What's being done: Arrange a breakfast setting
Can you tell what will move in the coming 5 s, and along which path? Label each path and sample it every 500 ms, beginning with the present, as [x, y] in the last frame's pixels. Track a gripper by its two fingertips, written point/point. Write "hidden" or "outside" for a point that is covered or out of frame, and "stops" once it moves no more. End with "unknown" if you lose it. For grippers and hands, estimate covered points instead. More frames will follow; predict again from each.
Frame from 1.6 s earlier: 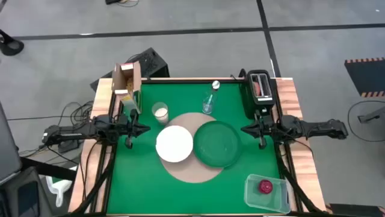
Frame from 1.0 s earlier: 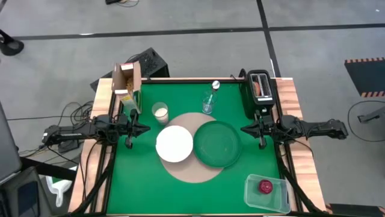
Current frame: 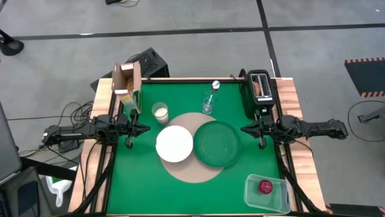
robot's left gripper: [151, 129]/[151, 129] [151, 129]/[151, 129] [151, 129]/[151, 129] [151, 129]/[151, 129] [151, 129]/[151, 129] [151, 129]/[151, 129] [151, 129]/[151, 129] [151, 129]/[151, 129] [149, 119]/[149, 119] [146, 114]/[146, 115] [144, 105]/[146, 115]

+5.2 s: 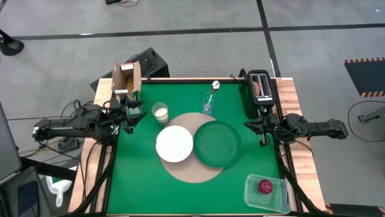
colorful cereal box: [128, 87] [128, 87] [128, 87] [129, 87] [129, 87] [129, 87] [126, 87] [128, 87] [143, 80] [158, 73] [173, 69]
robot's left gripper: [147, 101]/[149, 112] [139, 86]/[147, 95] [123, 84]/[133, 93] [125, 83]/[134, 91] [128, 84]/[137, 93] [128, 90]/[137, 98] [130, 96]/[134, 101] [131, 97]/[131, 97] [130, 84]/[130, 84] [147, 77]/[147, 77] [163, 84]/[163, 84]
robot's right gripper: [244, 123]/[244, 123] [247, 116]/[247, 115] [246, 116]/[246, 116] [245, 117]/[245, 116] [244, 116]/[245, 115] [245, 116]/[245, 115] [245, 116]/[245, 115] [245, 116]/[245, 115] [244, 116]/[244, 115] [243, 117]/[243, 114] [240, 120]/[240, 112]

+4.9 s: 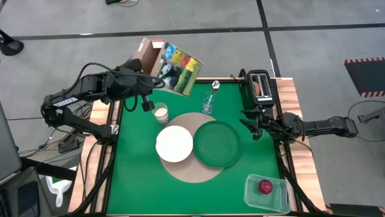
colorful cereal box: [170, 67] [185, 78] [201, 89] [207, 92] [210, 94] [212, 96] [213, 98] [213, 100] [211, 101] [209, 107] [210, 119]
robot's left gripper: [160, 82]/[160, 82] [171, 92]/[171, 92] [185, 101]/[185, 101] [189, 104]/[189, 104] [191, 107]/[191, 107] [193, 107]/[193, 107] [194, 108]/[194, 108] [195, 108]/[195, 108] [183, 100]/[183, 109] [154, 89]/[156, 99] [152, 96]/[155, 104]
robot's right gripper: [240, 120]/[240, 111] [244, 115]/[244, 106] [238, 113]/[239, 104] [234, 117]/[235, 106] [236, 120]/[234, 107] [233, 120]/[229, 106] [227, 117]/[222, 102] [223, 113]/[220, 103] [221, 112]/[219, 103] [225, 114]/[223, 105] [228, 127]/[224, 118]

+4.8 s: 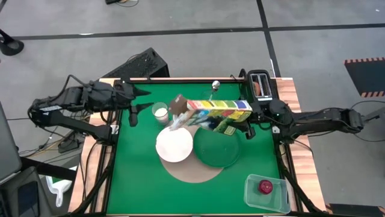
colorful cereal box: [211, 116] [209, 123] [207, 130] [206, 131] [205, 130] [205, 129] [202, 130] [200, 132] [200, 133] [201, 133] [205, 132]
robot's right gripper: [228, 122]/[225, 113] [227, 133]/[223, 125] [225, 135]/[223, 127] [225, 135]/[223, 127] [224, 135]/[223, 127] [224, 134]/[223, 126] [220, 135]/[219, 127] stops

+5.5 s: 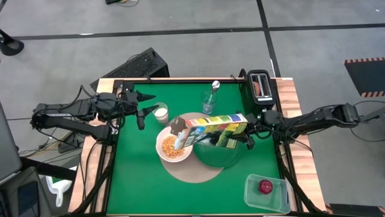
colorful cereal box: [210, 131] [217, 118] [219, 107] [210, 99] [198, 93] [186, 87] [183, 85] [182, 84] [178, 82] [173, 81] [160, 72]
robot's left gripper: [156, 97]/[159, 105] [156, 95]/[159, 103] [158, 95]/[161, 103] [164, 94]/[168, 106] [175, 90]/[181, 109] [176, 87]/[183, 104] [181, 89]/[186, 106] [182, 94]/[184, 99] [178, 92]/[180, 97] [175, 89]/[177, 94] [162, 82]/[164, 88]
robot's right gripper: [227, 135]/[224, 128] [232, 130]/[228, 121] [240, 116]/[237, 106] [224, 106]/[222, 96] [206, 100]/[204, 90] [202, 100]/[199, 90] [201, 103]/[198, 93] [200, 101]/[197, 91] [199, 101]/[196, 91] [191, 101]/[188, 90] [191, 98]/[189, 86]

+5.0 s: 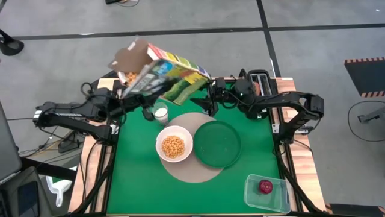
colorful cereal box: [160, 72] [142, 61] [126, 54] [124, 65] [128, 77] [129, 78] [127, 81] stops
robot's left gripper: [162, 82]/[164, 88] [145, 73]/[148, 77] [130, 69]/[134, 72] [125, 79]/[129, 80] [129, 91]/[134, 91] [130, 92]/[134, 93] [127, 95]/[138, 98] [129, 97]/[139, 100] [129, 102]/[139, 106] [134, 114]/[142, 120] [149, 128]/[152, 137]
robot's right gripper: [191, 98]/[189, 86] [200, 107]/[198, 94] [213, 130]/[210, 117] [218, 157]/[212, 143] stops

